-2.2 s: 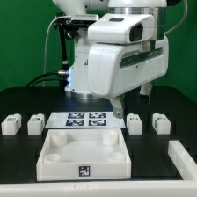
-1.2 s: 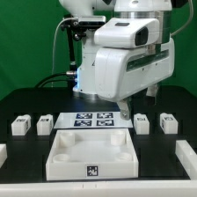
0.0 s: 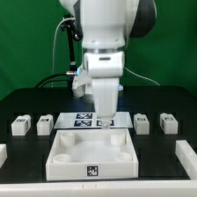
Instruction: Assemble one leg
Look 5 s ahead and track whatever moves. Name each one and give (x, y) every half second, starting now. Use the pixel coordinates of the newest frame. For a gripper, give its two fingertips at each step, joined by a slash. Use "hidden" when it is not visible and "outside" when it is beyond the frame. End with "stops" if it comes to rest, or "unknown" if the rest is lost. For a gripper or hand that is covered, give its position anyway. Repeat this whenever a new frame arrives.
white square tabletop: (92, 155) (92, 155) (92, 155) (89, 155) (99, 159) (121, 162) (144, 165) stops
gripper: (106, 126)/(104, 115) (93, 144)/(94, 131) (93, 140)/(94, 135) (93, 138)/(94, 137) (94, 139)/(94, 137) (124, 149)/(124, 148) (138, 149)/(138, 148) (138, 153)/(136, 145) (139, 157)/(135, 142) (139, 151)/(136, 138) (166, 114)/(175, 104)

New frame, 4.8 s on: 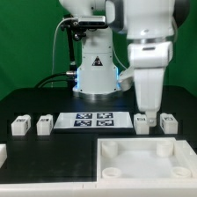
white table leg with tags: (169, 124) (169, 124) (169, 124) (169, 124) (169, 124) (170, 124) (172, 123) (173, 123) (175, 123) (171, 120) (159, 86)
gripper: (152, 125)/(153, 114) (165, 118)/(183, 109) (167, 116)/(195, 110) (164, 120)/(191, 114) (158, 118)/(185, 115) (162, 118)/(189, 116) (163, 124)/(189, 122) (167, 124)/(186, 123) (171, 124)/(182, 123) (167, 122)/(179, 120) (152, 88)/(166, 86)

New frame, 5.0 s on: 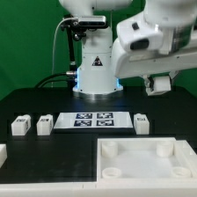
white table leg with tags: (159, 86) (156, 84) (149, 82) (149, 89) (169, 120) (179, 135) (183, 147) (183, 152) (180, 154) stops
gripper: (152, 88)/(166, 86) (149, 88)/(163, 86) (140, 74)/(157, 72) (139, 81)/(156, 79) (159, 114)/(177, 111) (168, 129)/(186, 125) (172, 141)/(190, 138) (173, 146)/(190, 143) (170, 148)/(187, 145) (159, 151)/outside (159, 151)/outside

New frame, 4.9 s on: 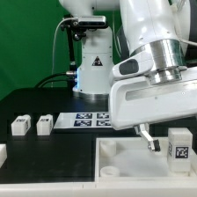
gripper: (159, 151)/outside (158, 137)/outside (159, 141)/outside (163, 152)/outside (171, 150)/(191, 145) (173, 149)/(191, 151) (181, 148)/(190, 156) (175, 145)/(195, 156) (163, 143)/outside (163, 151)/outside (172, 149)/(190, 144)

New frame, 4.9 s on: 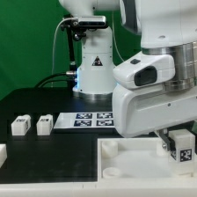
gripper: (170, 150)/(193, 143) (172, 149)/(190, 145) (169, 149)/(188, 148) (172, 148)/(191, 148) (172, 148)/(191, 149) (177, 146)/(192, 151) (183, 145)/(191, 153) (172, 144)/outside (164, 145)/outside (166, 147)/outside (175, 145)/(193, 148)

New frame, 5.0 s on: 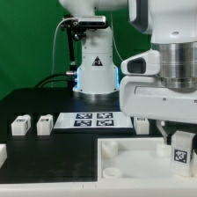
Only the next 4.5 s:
gripper: (175, 145)/(193, 148) (183, 143)/(189, 151) (176, 142)/(195, 156) (166, 146)/outside (161, 151)/outside (170, 149)/(191, 150) (173, 146)/(184, 152) (176, 143)/(175, 151) (177, 143)/(176, 151) (194, 129)/(195, 144)

